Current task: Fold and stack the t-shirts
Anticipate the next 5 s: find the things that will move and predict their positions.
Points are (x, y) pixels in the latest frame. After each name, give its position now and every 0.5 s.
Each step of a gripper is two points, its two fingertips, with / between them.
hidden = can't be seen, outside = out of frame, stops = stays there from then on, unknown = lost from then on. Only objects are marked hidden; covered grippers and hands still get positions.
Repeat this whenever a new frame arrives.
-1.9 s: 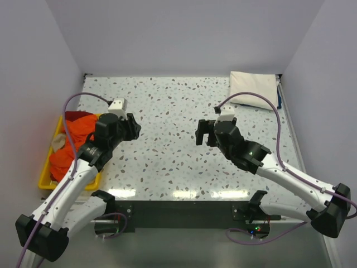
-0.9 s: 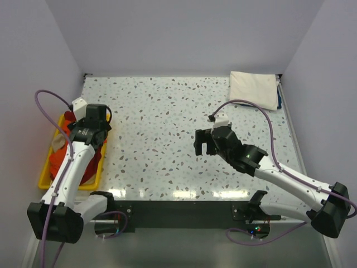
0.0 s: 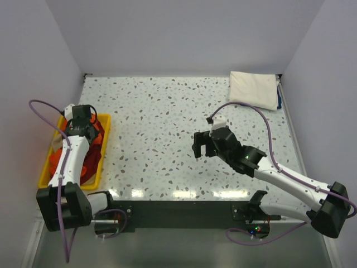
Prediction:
orange t-shirt: (73, 145) (81, 134) (117, 100) (183, 109) (201, 122) (202, 122) (202, 122) (202, 122) (203, 124) (206, 125) (201, 120)
robot's left gripper: (90, 137)/(91, 136) (81, 94)/(81, 94) (119, 38)/(119, 38) (183, 62)/(184, 62) (190, 100)/(199, 99) (120, 112)/(128, 106) (120, 119)/(128, 112) (127, 128)/(134, 123) (151, 139)/(159, 135) (173, 149)/(182, 147) (171, 131)/(171, 131)
robot's right gripper: (193, 147)/(211, 142) (189, 149)/(207, 143) (185, 143)/(203, 137) (189, 139)/(208, 133) (190, 144)/(204, 139) (169, 141)/(176, 138) (168, 141)/(175, 138) (175, 138)/(175, 138) (187, 117)/(187, 117) (233, 111)/(233, 111) (244, 104)/(244, 104)

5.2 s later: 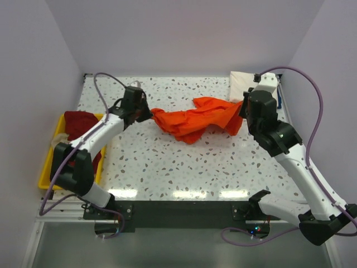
orange t-shirt: (199, 119) (195, 121) (200, 125) (200, 125) (200, 125) (200, 126) (196, 131) (195, 132) (196, 132) (194, 132) (193, 136)
robot's left gripper: (153, 115)/(153, 115) (132, 115)/(138, 112) (139, 141)/(144, 139) (149, 151)/(156, 148) (153, 143)/(153, 143) (138, 135)/(140, 134) (138, 161)/(145, 158) (145, 171)/(152, 168) (152, 167)/(152, 167) (118, 122)/(118, 122) (116, 122)/(116, 122)
robot's right gripper: (246, 100)/(246, 100) (254, 96)/(254, 96) (245, 105)/(245, 105) (240, 105)/(240, 105) (243, 104)/(243, 104) (256, 108)/(256, 108) (252, 121)/(252, 121) (250, 122)/(250, 122) (250, 123)/(250, 123) (221, 157)/(221, 157) (198, 178)/(207, 177)

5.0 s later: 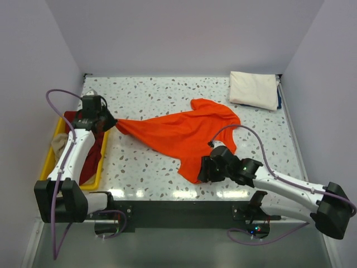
orange t-shirt: (193, 136) (194, 137) (194, 137) (194, 137) (192, 134) (175, 122) (192, 127) (176, 84) (181, 64) (188, 119) (187, 120)
robot's left gripper: (116, 122)/(116, 122) (119, 121)/(119, 121) (120, 121)/(120, 121) (121, 122)/(121, 122) (121, 124)/(121, 124) (106, 90)/(106, 90) (96, 64)/(96, 64) (111, 39)/(111, 39) (104, 62)/(104, 62) (126, 144)/(127, 144) (122, 149)/(124, 146)
robot's right gripper: (198, 178)/(207, 177) (222, 172)/(230, 176) (221, 168)/(227, 172) (221, 165)/(225, 169) (227, 153)/(227, 153) (260, 104)/(260, 104) (292, 80)/(293, 80) (235, 36)/(235, 36) (250, 67)/(250, 67) (240, 147)/(242, 149) (239, 147)/(249, 154)

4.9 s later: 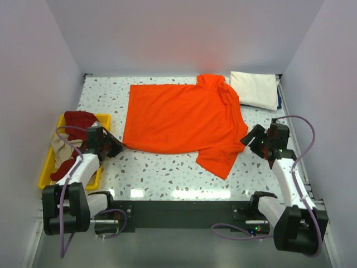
orange t-shirt: (187, 120) (187, 120) (187, 120) (187, 121) (188, 123) (189, 125) (189, 125) (189, 126) (190, 128) (187, 125) (188, 120)
robot's left gripper: (123, 148)/(125, 146) (120, 152)/(122, 149) (119, 155)/(122, 152) (119, 155)/(123, 152) (120, 153)/(121, 152) (120, 157)/(123, 154) (123, 160)/(125, 157) (123, 159)/(123, 159) (122, 157)/(122, 157) (128, 138)/(128, 138) (131, 128)/(131, 128)
robot's right gripper: (241, 141)/(251, 148) (223, 165)/(231, 169) (224, 170)/(232, 175) (221, 170)/(223, 172) (230, 173)/(230, 173) (233, 168)/(233, 168) (233, 166)/(233, 166) (236, 166)/(236, 166) (239, 169)/(239, 169) (223, 139)/(223, 139) (221, 122)/(221, 122)

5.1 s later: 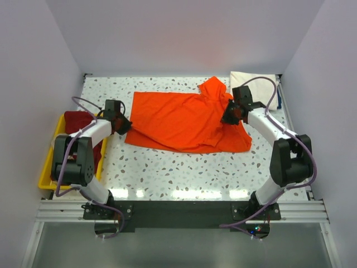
robot's left gripper: (131, 128)/(131, 128) (129, 126)/(129, 126) (127, 124)/(127, 124) (127, 122)/(127, 122) (129, 121)/(129, 121) (126, 119)/(132, 114) (124, 135)/(129, 130) (128, 144)/(132, 139) (127, 141)/(131, 137) (128, 139)/(128, 139) (123, 141)/(123, 141)
robot's right gripper: (222, 121)/(222, 121) (227, 117)/(227, 117) (232, 117)/(232, 117) (236, 117)/(236, 117) (236, 115)/(236, 115) (232, 106)/(239, 112) (239, 127)/(247, 133) (236, 142)/(246, 150) (237, 142)/(246, 150) (241, 144)/(243, 145) (250, 142)/(250, 142)

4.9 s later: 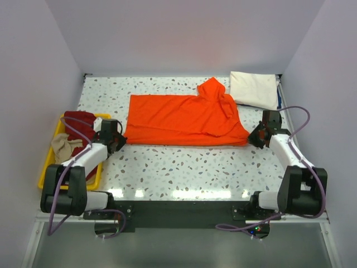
orange t-shirt: (186, 118) (187, 130) (187, 136) stops
robot's left gripper: (124, 141)/(124, 141) (120, 155)/(120, 155) (117, 151)/(124, 144) (128, 145)/(136, 139) (131, 137)/(139, 133) stops
robot's right gripper: (249, 141)/(249, 141) (251, 158)/(252, 159) (245, 149)/(253, 157) (218, 150)/(225, 154) (216, 151)/(223, 156) (216, 152)/(223, 157) (216, 151)/(222, 155) (217, 149)/(220, 151) (217, 146)/(217, 146) (215, 138)/(215, 138) (209, 128)/(216, 132)

